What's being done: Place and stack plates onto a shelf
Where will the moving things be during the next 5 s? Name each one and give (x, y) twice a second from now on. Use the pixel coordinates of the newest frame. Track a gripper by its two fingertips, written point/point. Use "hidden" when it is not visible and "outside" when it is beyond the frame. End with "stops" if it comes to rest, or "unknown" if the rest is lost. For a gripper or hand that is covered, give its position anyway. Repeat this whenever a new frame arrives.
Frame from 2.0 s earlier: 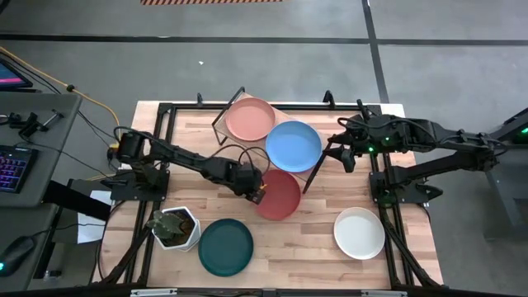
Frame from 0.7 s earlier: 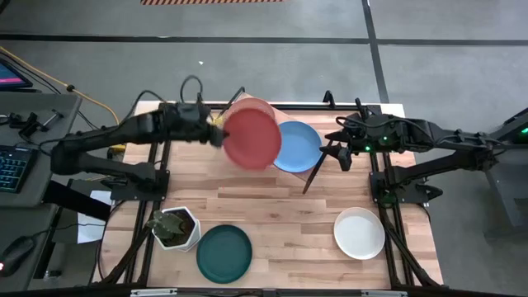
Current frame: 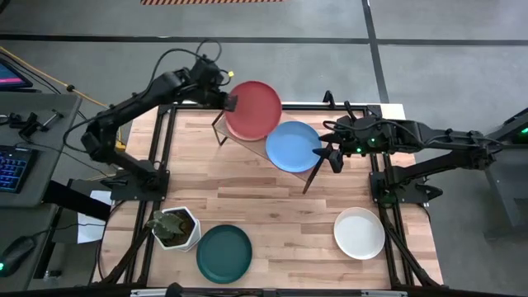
robot's left gripper: (229, 104)/(229, 104) (228, 105)/(228, 105) (226, 106)/(229, 106) (229, 105)/(235, 107) (225, 106)/(232, 110) (228, 107)/(235, 112) (216, 111)/(222, 111) (226, 106)/(226, 106) (227, 100)/(227, 100) (228, 103)/(228, 103) (225, 99)/(225, 99)
robot's right gripper: (313, 151)/(319, 140) (313, 151)/(319, 140) (313, 148)/(319, 138) (312, 146)/(317, 135) (310, 144)/(316, 133) (305, 145)/(310, 135) (306, 143)/(312, 131) (306, 140)/(312, 129) (305, 136)/(312, 125) stops

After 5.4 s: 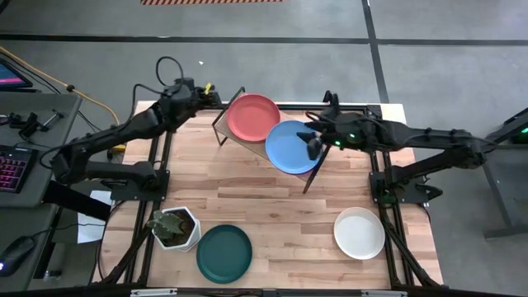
robot's left gripper: (214, 87)/(214, 87) (222, 91)/(222, 91) (218, 89)/(218, 89) (218, 89)/(218, 89) (218, 89)/(218, 89) (218, 89)/(218, 89) (226, 107)/(226, 107) stops
robot's right gripper: (298, 133)/(305, 125) (268, 124)/(268, 124) (270, 131)/(270, 131) (275, 132)/(275, 132) (268, 129)/(268, 129) (271, 129)/(271, 129) (310, 139)/(310, 139) (346, 187)/(346, 187) (357, 213)/(357, 207) (355, 212)/(356, 203) (356, 214)/(357, 208)

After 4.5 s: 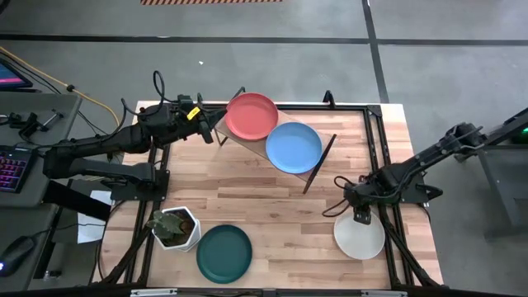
white plate: (359, 233) (359, 233) (331, 227) (297, 218) (294, 156) (293, 145) stops
robot's left gripper: (226, 110)/(226, 110) (227, 110)/(227, 110) (225, 107)/(225, 107) (225, 105)/(225, 105) (225, 105)/(225, 105) (225, 105)/(225, 105) (224, 105)/(224, 105) (225, 107)/(225, 107) (232, 122)/(232, 122) (245, 137)/(245, 138) (242, 194)/(240, 202)
robot's right gripper: (355, 212)/(356, 203) (356, 214)/(357, 208) (350, 219)/(350, 219) (310, 193)/(310, 193) (313, 125)/(313, 125) (311, 129)/(311, 129) (309, 130)/(313, 126) (313, 135)/(318, 129) (316, 144)/(317, 138) (312, 147)/(312, 140) (313, 148)/(313, 141)

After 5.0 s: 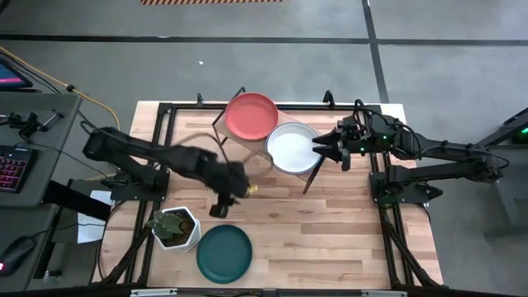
dark green plate: (224, 254) (224, 254) (224, 254) (230, 239) (257, 178) (255, 109) (253, 104) (253, 106) (252, 107) stops
robot's left gripper: (242, 194)/(240, 202) (237, 223)/(232, 231) (237, 224)/(232, 232) (234, 223)/(234, 223) (248, 152)/(248, 152) (230, 85)/(230, 85) (230, 93)/(230, 93) (233, 98)/(233, 98) (221, 101)/(221, 101) (228, 107)/(228, 107) (226, 105)/(230, 105)

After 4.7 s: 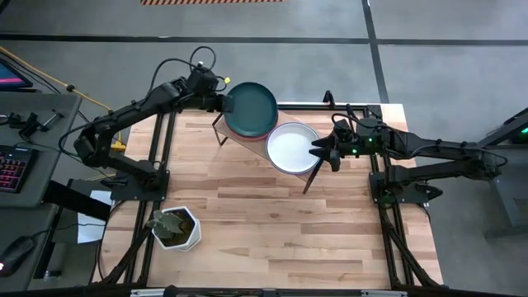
robot's left gripper: (227, 105)/(228, 105) (230, 104)/(235, 105) (229, 99)/(235, 100) (235, 98)/(235, 98) (234, 99)/(234, 99) (234, 100)/(234, 100) (234, 102)/(234, 102) (249, 125)/(249, 125) (237, 153)/(237, 153) (216, 148)/(216, 148) (208, 155)/(208, 155)

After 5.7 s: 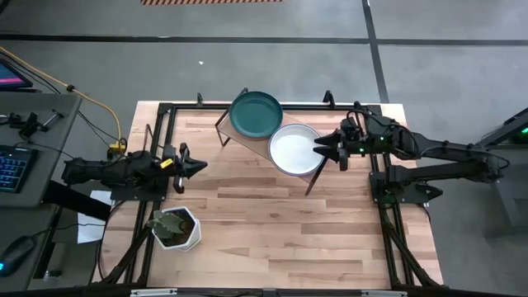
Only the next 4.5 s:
robot's right gripper: (313, 149)/(314, 142) (315, 150)/(316, 143) (331, 160)/(331, 160) (335, 168)/(335, 168) (335, 171)/(335, 171) (332, 174)/(332, 174) stops

